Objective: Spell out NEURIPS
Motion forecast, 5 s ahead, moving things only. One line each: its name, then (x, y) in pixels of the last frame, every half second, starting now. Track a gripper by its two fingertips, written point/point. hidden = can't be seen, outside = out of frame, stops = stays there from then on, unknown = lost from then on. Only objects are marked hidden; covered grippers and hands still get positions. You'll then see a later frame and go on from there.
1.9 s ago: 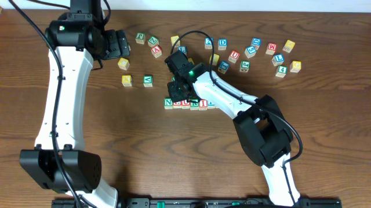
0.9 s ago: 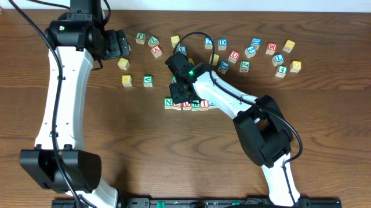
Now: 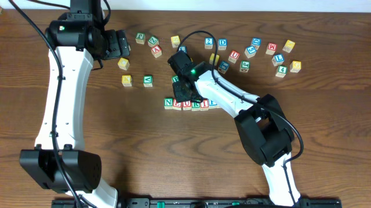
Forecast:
robot's left gripper: (89, 52)/(121, 48) (89, 52)/(121, 48) (89, 52)/(121, 48) (89, 52)/(121, 48) (89, 52)/(121, 48) (89, 52)/(121, 48) (89, 52)/(121, 48) (89, 52)/(121, 48) (87, 52)/(119, 48) (94, 71)/(113, 67) (132, 95)/(133, 95)
robot's right gripper: (185, 95)/(185, 95) (186, 97)/(186, 97) (184, 94)/(184, 94) (177, 93)/(178, 93) (177, 97)/(177, 97) (174, 95)/(175, 94) (167, 89)/(168, 88) (167, 98)/(168, 98) (166, 94)/(166, 94) (215, 70)/(218, 69) (246, 68)/(251, 69)

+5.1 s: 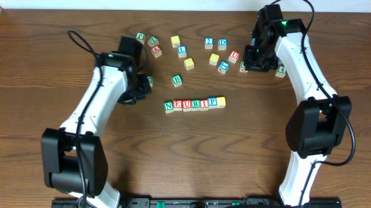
robot's left gripper: (138, 96)/(139, 96) (153, 102)/(154, 102) (156, 104)/(157, 103) (162, 106)/(163, 106) (162, 105)/(163, 105) stops
robot's right gripper: (246, 68)/(252, 69) (247, 68)/(252, 68) (247, 67)/(253, 68) (248, 67)/(254, 68) (248, 78)/(252, 78) (239, 92)/(242, 92) (234, 98)/(237, 98) (232, 102)/(235, 102) (228, 103)/(231, 103) (227, 104)/(230, 104) (225, 105)/(230, 105)

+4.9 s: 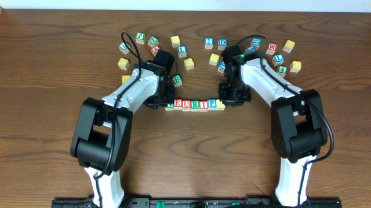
robot's left gripper: (163, 103)/(164, 103) (159, 103)/(163, 103) (133, 91)/(141, 91) (71, 77)/(104, 67) stops
robot's right gripper: (225, 105)/(230, 105) (226, 101)/(236, 102) (233, 92)/(244, 93) (263, 61)/(294, 66) (269, 64)/(301, 69) (272, 42)/(307, 43) (281, 81)/(320, 78) (271, 109)/(305, 106) (264, 119)/(296, 116) stops

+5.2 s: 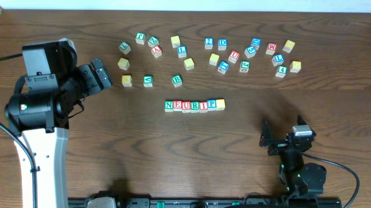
robot's left gripper: (71, 81)/(104, 71) (71, 78)/(104, 68) (69, 69)/(102, 62) (77, 95)/(110, 91) (79, 106)/(113, 103) (83, 116)/(115, 114) (84, 120)/(116, 118) stops

